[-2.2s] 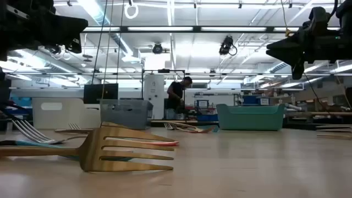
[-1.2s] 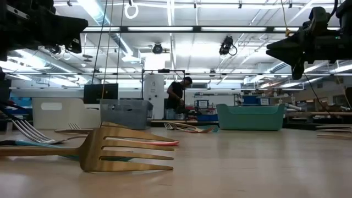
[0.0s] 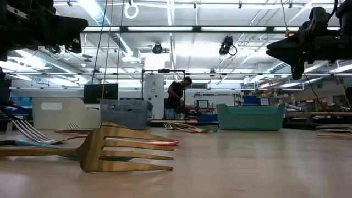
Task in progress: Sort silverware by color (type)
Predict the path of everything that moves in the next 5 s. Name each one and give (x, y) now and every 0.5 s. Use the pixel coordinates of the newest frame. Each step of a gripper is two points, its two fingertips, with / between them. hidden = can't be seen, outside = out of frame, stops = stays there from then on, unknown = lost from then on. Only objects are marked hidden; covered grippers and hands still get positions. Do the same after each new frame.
robot's left gripper: (88, 24)/(87, 23) (88, 24)/(87, 23) (88, 24)/(87, 23) (88, 23)/(86, 22) (100, 26)/(100, 24) (124, 32)/(124, 31) (151, 59)/(151, 59) (167, 90)/(168, 90) (181, 101)/(180, 102) (188, 104)/(186, 107) (189, 116)/(185, 118)
robot's right gripper: (267, 48)/(266, 53) (267, 48)/(266, 52) (267, 48)/(266, 52) (267, 39)/(267, 44) (266, 41)/(265, 46) (257, 58)/(257, 62) (250, 59)/(250, 62) (247, 56)/(247, 59) (245, 66)/(246, 69) (241, 69)/(242, 71) (241, 73)/(242, 75)

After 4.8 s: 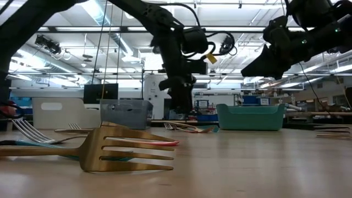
copper-gold fork: (191, 128) (191, 128) (191, 128) (190, 128) (184, 125) (188, 101) (182, 97) (175, 92) (163, 89) (147, 88) (128, 89)
red-handled silver fork: (182, 129) (182, 129) (182, 129) (179, 129) (173, 129) stops
robot's left gripper: (191, 111)/(188, 113) (188, 120)/(185, 122) (188, 123)/(185, 126) (184, 128)/(180, 131) (180, 128)/(179, 128) (185, 104)/(184, 104) (193, 93)/(193, 94) (193, 97)/(194, 97) (172, 77)/(173, 77) (149, 84)/(150, 84) (130, 92)/(131, 92)

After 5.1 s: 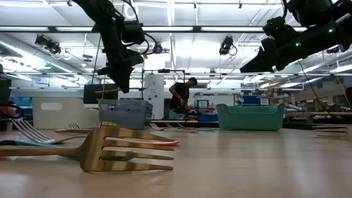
copper-gold fork: (123, 90) (118, 95) (123, 105) (130, 114) stops
robot's left gripper: (126, 92)/(128, 92) (122, 98)/(123, 97) (123, 107)/(124, 107) (127, 107)/(132, 107) (149, 91)/(154, 89) (164, 94)/(168, 93) (177, 97)/(179, 96) (174, 102)/(174, 102) (139, 101)/(134, 100) (128, 88)/(122, 86) (115, 98)/(106, 97)

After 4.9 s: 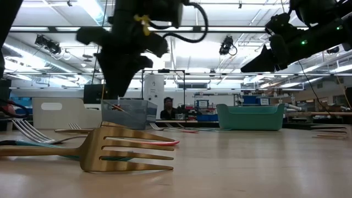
gold fork: (95, 129) (95, 129) (95, 129) (94, 129) (94, 130) (93, 130) (102, 119) (123, 91) (134, 79) (131, 84) (127, 92)
robot's left gripper: (118, 97)/(110, 96) (98, 111)/(89, 111) (82, 130)/(72, 132) (83, 128)/(77, 129) (89, 124)/(82, 125) (81, 134)/(74, 135) (86, 125)/(85, 125) (123, 92)/(122, 92) (136, 82)/(137, 81) (136, 78)/(137, 78) (126, 91)/(127, 91)

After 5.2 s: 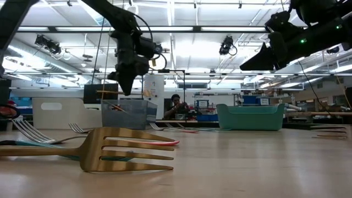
gold fork: (127, 93) (125, 102) (131, 115) (131, 115) (131, 115) (131, 115) (127, 115) (125, 113) (125, 112) (127, 102) (130, 100)
translucent gray bin: (129, 114) (129, 114) (130, 114) (130, 114) (130, 114) (130, 114) (130, 114) (131, 114) (131, 114) (134, 114) (136, 114)
robot's left gripper: (127, 96)/(128, 95) (126, 105)/(127, 104) (130, 101)/(133, 100) (138, 88)/(139, 87) (126, 92)/(128, 92) (121, 105)/(122, 105) (120, 112)/(120, 114) (120, 114)/(120, 114) (119, 114)/(119, 114) (125, 103)/(125, 103) (127, 100)/(128, 101)

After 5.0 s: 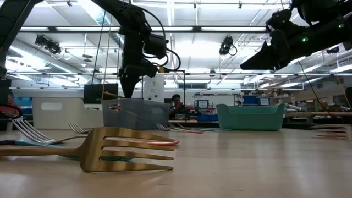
copper-gold fork: (136, 115) (140, 116) (143, 116) stops
gold fork: (130, 100) (134, 100) (137, 103) (141, 111) (142, 114) stops
robot's left gripper: (127, 100)/(128, 101) (134, 101)/(134, 101) (135, 100)/(136, 100) (137, 101)/(139, 101) (137, 97)/(138, 97) (143, 85)/(143, 84) (134, 81)/(132, 81) (105, 105)/(100, 104) (104, 115)/(98, 115) (97, 130)/(92, 131) (99, 131)/(95, 132)

